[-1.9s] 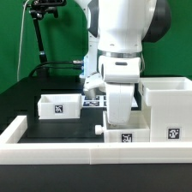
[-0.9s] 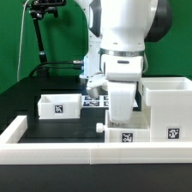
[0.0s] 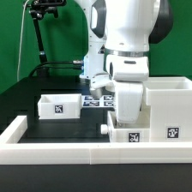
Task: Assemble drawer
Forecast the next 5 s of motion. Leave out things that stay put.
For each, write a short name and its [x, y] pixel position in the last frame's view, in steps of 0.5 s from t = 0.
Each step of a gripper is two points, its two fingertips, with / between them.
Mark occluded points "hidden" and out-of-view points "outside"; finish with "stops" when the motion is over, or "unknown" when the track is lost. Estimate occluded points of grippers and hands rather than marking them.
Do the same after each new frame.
white drawer with knob: [131, 129] [132, 130] [132, 131] [132, 131] [132, 131] [132, 131] [132, 131] [132, 131] [135, 130] [144, 130] [155, 130]
robot gripper: [119, 123]/[119, 121] [120, 127]/[117, 120] [121, 128]/[115, 111] [107, 109]/[104, 96] [86, 105]/[87, 93] [76, 113]/[78, 99] [81, 123]/[82, 108] [97, 127]/[96, 112] [103, 127]/[101, 112] [116, 128]/[112, 113] [126, 128]/[121, 113]

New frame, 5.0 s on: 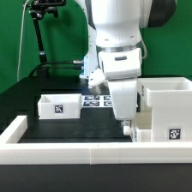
white drawer with knob: [155, 130] [155, 130] [160, 130] [164, 129] stops
robot gripper: [126, 128]/[121, 113] [126, 129]/[121, 114] [130, 128]/[124, 113] [130, 124]/[125, 110] [112, 112]/[110, 100] [100, 105]/[101, 94] [88, 98]/[95, 88] [68, 84]/[84, 77] [66, 84]/[84, 77] [61, 78]/[83, 73] [55, 76]/[80, 74]

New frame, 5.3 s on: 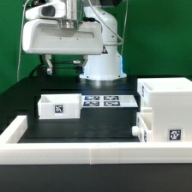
robot gripper: [51, 75]/[79, 74] [52, 77]/[80, 76] [57, 82]/[87, 81] [60, 87]/[90, 85] [65, 94]/[96, 92] [67, 98]/[97, 96] [69, 102]/[97, 101] [71, 104]/[98, 103] [72, 106]/[100, 104] [74, 106]/[98, 105] [74, 106]/[93, 105]

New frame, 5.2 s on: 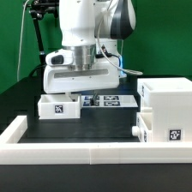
white drawer with knob: [60, 106] [63, 106] [65, 106] [65, 106] [67, 99] [71, 100] [77, 97] [77, 97] [76, 101] [79, 101] [87, 102]
robot gripper: [75, 106]/[92, 105] [79, 106]/[87, 105] [82, 106]/[84, 106] [82, 106]/[84, 106] [83, 96]/[85, 96] [82, 97]/[84, 96] [78, 94]/[80, 93] [75, 94]/[76, 93] [70, 99]/[70, 98] [71, 99]/[72, 98] [78, 100]/[78, 99]

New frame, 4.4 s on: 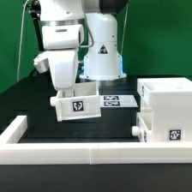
white drawer with knob: [77, 101] [86, 101] [93, 106] [103, 107] [110, 108] [112, 109] [119, 112] [126, 113] [128, 114] [129, 114] [130, 114]
robot gripper: [70, 99]/[71, 97] [76, 99]/[77, 98] [83, 104]/[83, 102] [91, 105]/[91, 104] [98, 106]/[98, 105] [99, 107]/[99, 106] [106, 110]/[106, 109] [113, 111]/[112, 109] [115, 111]/[115, 110] [117, 111]/[117, 110] [118, 111]/[118, 110]

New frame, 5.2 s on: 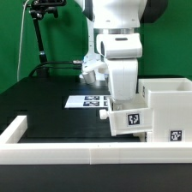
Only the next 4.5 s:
white drawer with knob: [131, 114] [130, 114] [133, 114] [133, 113] [133, 112] [133, 112] [133, 112] [133, 112] [133, 112] [136, 113]
robot gripper: [118, 111]/[118, 110] [117, 112]/[116, 110] [118, 111]/[117, 109] [118, 111]/[113, 103] [113, 101]/[105, 88] [91, 89]/[83, 78] [74, 95]/[68, 83] [81, 103]/[74, 90] [93, 110]/[86, 96] [105, 108]/[98, 95]

